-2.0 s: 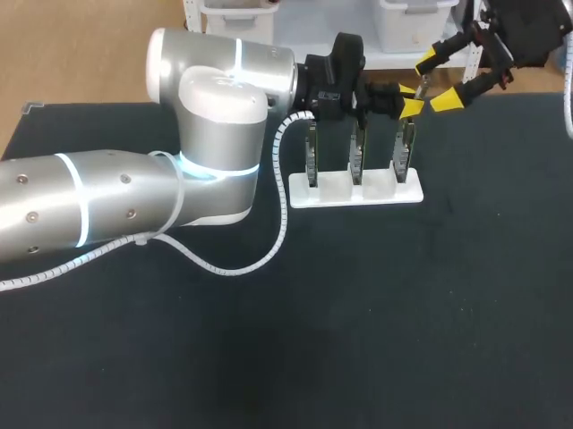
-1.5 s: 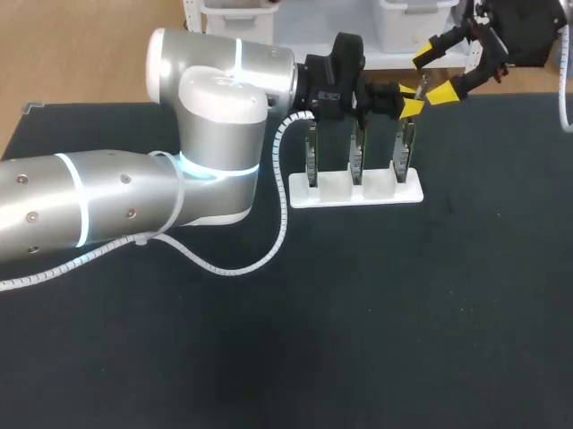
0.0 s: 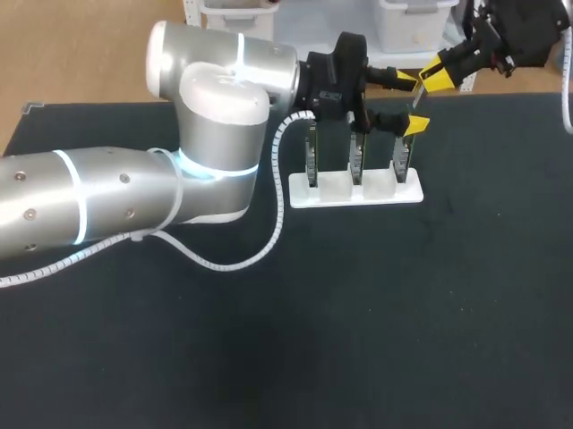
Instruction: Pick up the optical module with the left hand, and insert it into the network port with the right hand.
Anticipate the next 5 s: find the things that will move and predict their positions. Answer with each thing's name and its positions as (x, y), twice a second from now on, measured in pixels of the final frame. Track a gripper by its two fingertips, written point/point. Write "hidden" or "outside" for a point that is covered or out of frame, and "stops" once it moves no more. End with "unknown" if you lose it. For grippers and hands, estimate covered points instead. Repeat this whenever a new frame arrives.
small silver optical module: (420, 93) (422, 95) (424, 95) (427, 95) (427, 95) (424, 96) (418, 98) (415, 101) stops
robot's left gripper: (414, 86)/(424, 122) (407, 79)/(417, 118) (391, 90)/(406, 126) (395, 91)/(410, 126) (396, 93)/(411, 128) stops
robot's right gripper: (424, 85)/(422, 79) (428, 86)/(425, 81) (429, 86)/(426, 80) (432, 85)/(429, 80) (431, 85)/(429, 80) (428, 85)/(426, 80) (421, 91)/(419, 86) (419, 92)/(416, 87) stops

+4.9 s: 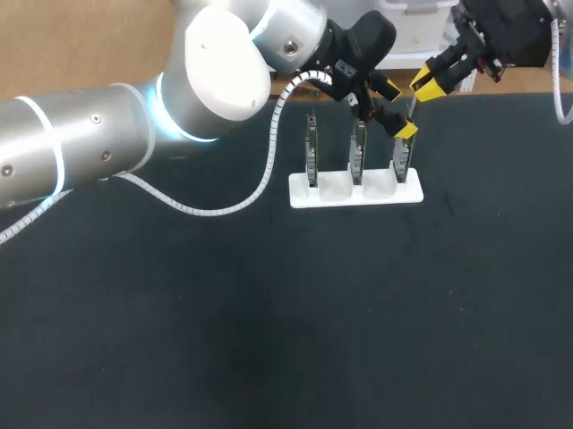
small silver optical module: (414, 104) (412, 104) (411, 104) (410, 105) (411, 105) (413, 105) (410, 109) (408, 117) stops
robot's right gripper: (417, 95)/(414, 89) (414, 97)/(412, 92) (413, 96)/(410, 91) (413, 96)/(410, 90) (413, 97)/(410, 91) (415, 97)/(413, 91) (412, 100)/(409, 94) (411, 106)/(409, 101) (411, 109)/(409, 103) (421, 109)/(413, 79) (428, 101)/(424, 85)

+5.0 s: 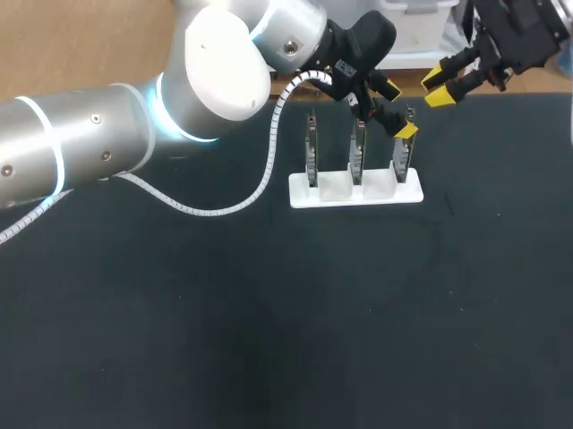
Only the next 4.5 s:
robot's right gripper: (428, 101)/(424, 85) (425, 99)/(424, 99) (412, 103)/(412, 103) (408, 105)/(408, 105) (408, 107)/(408, 106) (406, 109)/(406, 109) (408, 110)/(408, 110) (408, 111)/(408, 111) (407, 105)/(406, 105) (423, 95)/(423, 94)

